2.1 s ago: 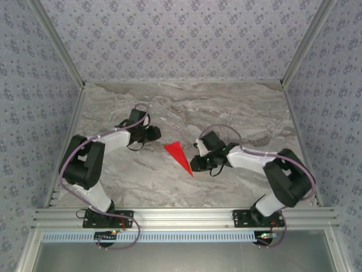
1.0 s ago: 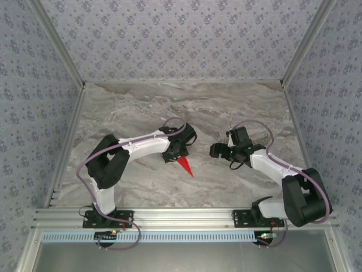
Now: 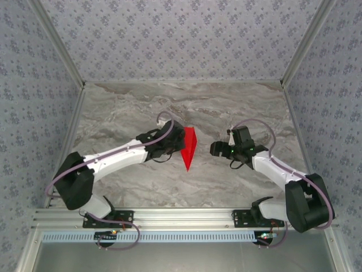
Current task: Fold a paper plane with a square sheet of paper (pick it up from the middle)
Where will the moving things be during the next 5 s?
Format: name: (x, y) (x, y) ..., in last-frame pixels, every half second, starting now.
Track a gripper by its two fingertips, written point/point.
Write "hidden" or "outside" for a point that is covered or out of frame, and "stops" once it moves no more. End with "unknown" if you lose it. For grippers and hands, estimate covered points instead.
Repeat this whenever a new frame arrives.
red paper plane: (188, 145) (185, 152) (182, 159) stops
robot's left gripper: (180, 142)/(180, 142) (182, 151)/(182, 151) (177, 158)/(177, 158) stops
robot's right gripper: (212, 149)/(228, 152) (210, 150)/(224, 152) (189, 157)/(197, 156) (183, 162)/(189, 160) (182, 165)/(188, 163) (182, 168)/(188, 167) (185, 171)/(189, 170) (185, 170)/(191, 168) (185, 171)/(190, 170) (184, 167)/(189, 165) (184, 168)/(190, 166)

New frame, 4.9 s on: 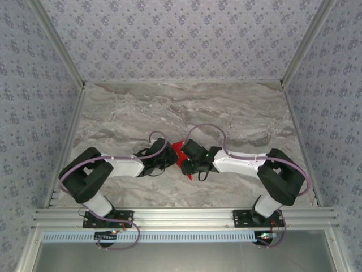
red paper plane: (182, 158) (182, 158) (182, 158) (181, 158) (181, 158) (181, 158) (181, 158) (181, 158) (182, 157) (184, 149) (188, 121)
robot's left gripper: (176, 157)/(176, 157) (176, 157)/(176, 157) (176, 157)/(176, 157) (176, 157)/(176, 157) (176, 157)/(176, 157) (176, 157)/(176, 157) (176, 157)/(176, 157) (164, 155)/(174, 149) (138, 157)/(155, 147) (132, 159)/(150, 150) (131, 159)/(149, 150)
robot's right gripper: (184, 169)/(191, 167) (183, 168)/(191, 166) (183, 168)/(190, 166) (185, 166)/(192, 164) (184, 167)/(189, 166) (184, 170)/(189, 168) (184, 170)/(188, 169) (184, 168)/(187, 167) (185, 165)/(187, 164) (189, 157)/(189, 157) (191, 128)/(192, 128)

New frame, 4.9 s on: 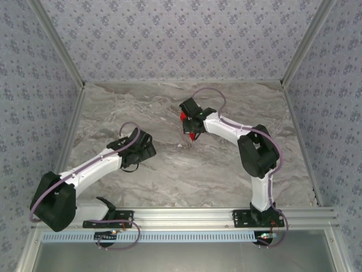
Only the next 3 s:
robot's left gripper: (131, 159)/(149, 151) (131, 159)/(150, 150) (131, 156)/(150, 148) (111, 130)/(132, 122) (93, 144)/(113, 137) (94, 140)/(114, 135) (101, 136)/(120, 133)
robot's right gripper: (190, 128)/(191, 128) (192, 132)/(193, 132) (190, 132)/(194, 132) (198, 103)/(220, 104) (254, 129)/(275, 135) (251, 133)/(271, 137) (242, 132)/(262, 134)

